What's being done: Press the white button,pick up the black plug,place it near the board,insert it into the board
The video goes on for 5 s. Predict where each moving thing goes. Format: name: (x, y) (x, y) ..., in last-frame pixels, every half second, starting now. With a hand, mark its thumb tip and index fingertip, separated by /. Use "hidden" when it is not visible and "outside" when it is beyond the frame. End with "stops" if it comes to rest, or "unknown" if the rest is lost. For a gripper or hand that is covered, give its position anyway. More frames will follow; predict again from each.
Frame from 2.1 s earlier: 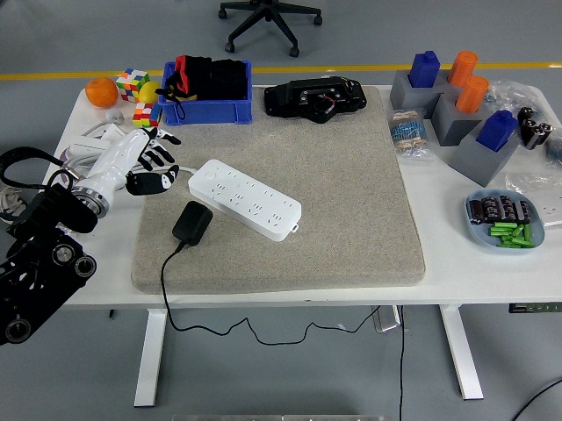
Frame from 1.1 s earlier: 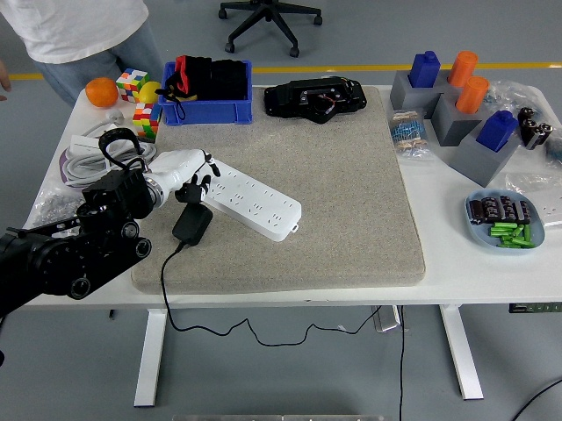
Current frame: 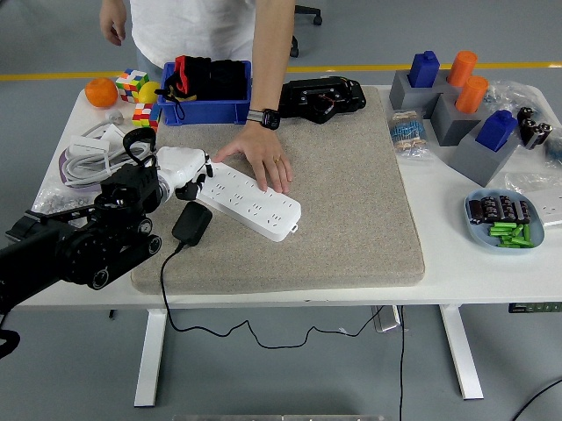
black plug: (192, 223) (192, 225) (192, 225) (192, 225) (192, 225) (193, 225) (193, 225) (194, 225) (194, 214) (198, 191) (211, 183)
black and white robot hand: (204, 176)/(211, 175) (203, 178)/(212, 177) (204, 150)/(215, 143) (201, 189)/(205, 158) (209, 220)/(196, 177) (213, 233)/(195, 188) (207, 245)/(197, 199) (207, 239)/(199, 204) (207, 228)/(199, 192) (212, 204)/(204, 168) (225, 195)/(218, 161)
human hand on the left: (123, 38)/(119, 45) (129, 45)/(126, 54) (132, 45)/(129, 54) (131, 47)/(128, 54) (130, 47)/(127, 54) (130, 49)/(128, 56) (131, 52)/(128, 58) (131, 54)/(128, 60) (132, 56)/(129, 62) stops
human hand on the right: (214, 160)/(263, 189) (213, 160)/(264, 189) (213, 160)/(267, 187) (218, 160)/(270, 187) (223, 161)/(272, 187) stops

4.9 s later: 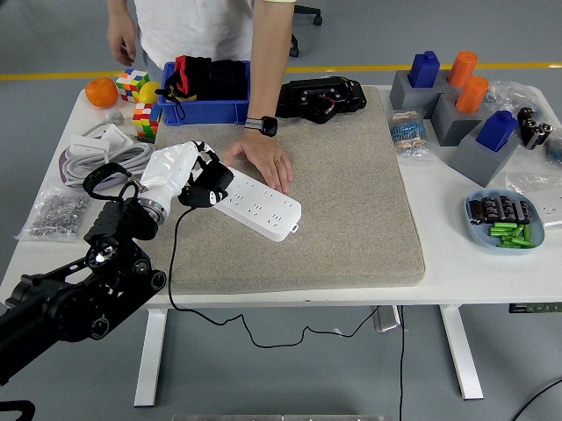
black plug: (212, 182) (210, 187) (209, 189) (206, 187) (204, 189) (205, 190) (205, 189) (204, 195) (202, 194) (204, 189) (204, 186)
black and white robot hand: (226, 194)/(218, 160) (223, 201)/(217, 168) (221, 203)/(215, 169) (218, 201)/(212, 167) (215, 203)/(211, 169) (217, 204)/(213, 171) (217, 203)/(212, 169) (219, 207)/(212, 175) (218, 206)/(210, 175) (217, 202)/(212, 170) (216, 199)/(212, 167)
human hand on the left: (133, 59)/(131, 65) (135, 60)/(132, 67) (135, 60)/(132, 67) (135, 60)/(132, 67) (136, 60)/(132, 66) (133, 57)/(130, 64) (113, 56)/(109, 60) (119, 48)/(118, 58) (168, 121)/(163, 133) (192, 153)/(177, 171) (193, 153)/(177, 171)
human hand on the right: (226, 164)/(271, 188) (226, 165)/(270, 188) (226, 165)/(270, 188) (226, 165)/(270, 188) (226, 165)/(271, 188) (223, 168)/(272, 192) (222, 169)/(271, 196) (222, 168)/(272, 196) (227, 168)/(278, 198) (241, 174)/(277, 198) (242, 176)/(277, 199)

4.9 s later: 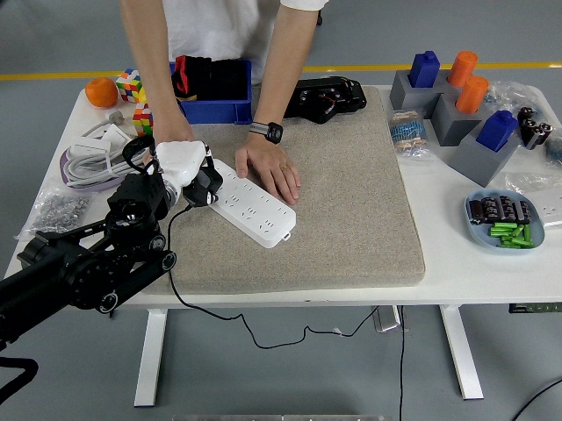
black and white robot hand: (216, 198)/(212, 166) (215, 203)/(211, 171) (217, 203)/(212, 172) (217, 204)/(211, 172) (233, 192)/(218, 150) (246, 178)/(218, 139) (241, 182)/(214, 143) (230, 192)/(206, 150) (222, 199)/(200, 157) (221, 204)/(200, 161) (228, 203)/(209, 156)
human hand on the left: (192, 153)/(177, 171) (194, 153)/(178, 171) (195, 153)/(178, 171) (195, 153)/(178, 171) (195, 153)/(179, 171) (195, 154)/(179, 171) (195, 156)/(179, 171) (197, 161)/(179, 171) (195, 155)/(177, 166) (174, 107)/(163, 132) (134, 37)/(137, 57)

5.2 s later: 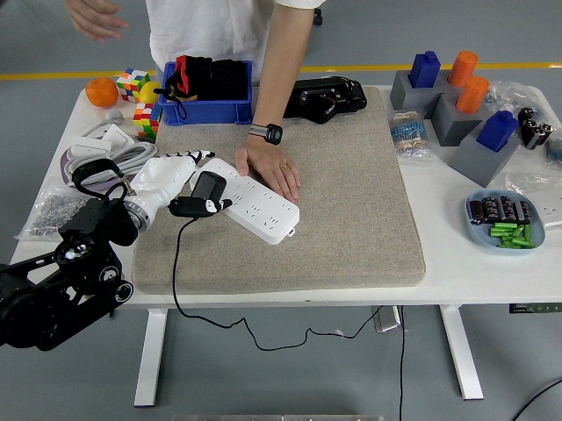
black and white robot hand: (231, 203)/(213, 154) (224, 222)/(205, 175) (230, 217)/(212, 170) (235, 213)/(218, 168) (235, 214)/(220, 168) (231, 186)/(215, 145) (190, 120)/(165, 83) (113, 83)/(81, 55) (47, 73)/(17, 55) (22, 63)/(0, 48) (18, 60)/(0, 46)
human hand on the left: (118, 10)/(126, 26) outside (63, 5)/(64, 32) (116, 37)/(127, 42) (138, 16)/(148, 15) outside (105, 4)/(99, 9) outside outside outside outside
human hand on the right: (242, 175)/(281, 196) (243, 175)/(282, 196) (244, 173)/(283, 195) (244, 173)/(282, 194) (244, 173)/(282, 194) (243, 173)/(282, 194) (243, 172)/(282, 194) (233, 92)/(252, 105) (138, 19)/(142, 25) (12, 32)/(21, 39) outside

